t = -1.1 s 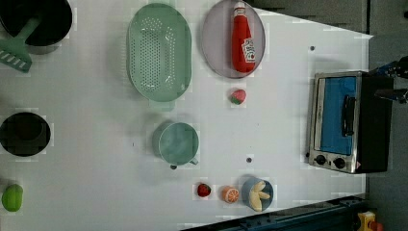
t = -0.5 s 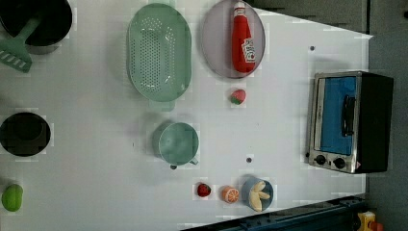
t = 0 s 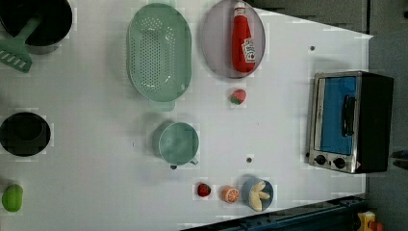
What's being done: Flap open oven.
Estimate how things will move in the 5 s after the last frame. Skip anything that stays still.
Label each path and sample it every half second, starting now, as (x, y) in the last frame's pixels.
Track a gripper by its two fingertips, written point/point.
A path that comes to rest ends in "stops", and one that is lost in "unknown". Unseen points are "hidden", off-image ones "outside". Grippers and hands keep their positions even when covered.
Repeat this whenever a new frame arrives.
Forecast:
blue oven door with black handle: (339, 115) (339, 115) (339, 115) (339, 115) (339, 115) (339, 115) (335, 115) (323, 114) (309, 113) (303, 112) (303, 112)
black robot gripper: (392, 156)/(393, 163) (376, 139)/(376, 143) (367, 125)/(367, 128) (359, 122)/(359, 126) (355, 121)/(355, 125) (350, 120)/(350, 123) (340, 116)/(340, 120) (314, 114)/(314, 118) (291, 113)/(291, 117) (283, 112)/(283, 116) (289, 100)/(290, 104)

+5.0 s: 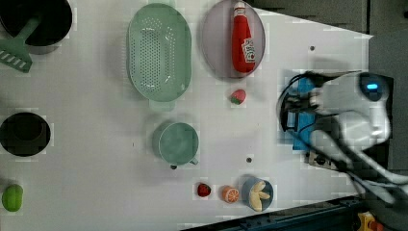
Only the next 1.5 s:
black robot gripper: (282, 101)/(283, 106) (363, 81)/(365, 89) outside (393, 106)/(394, 111)

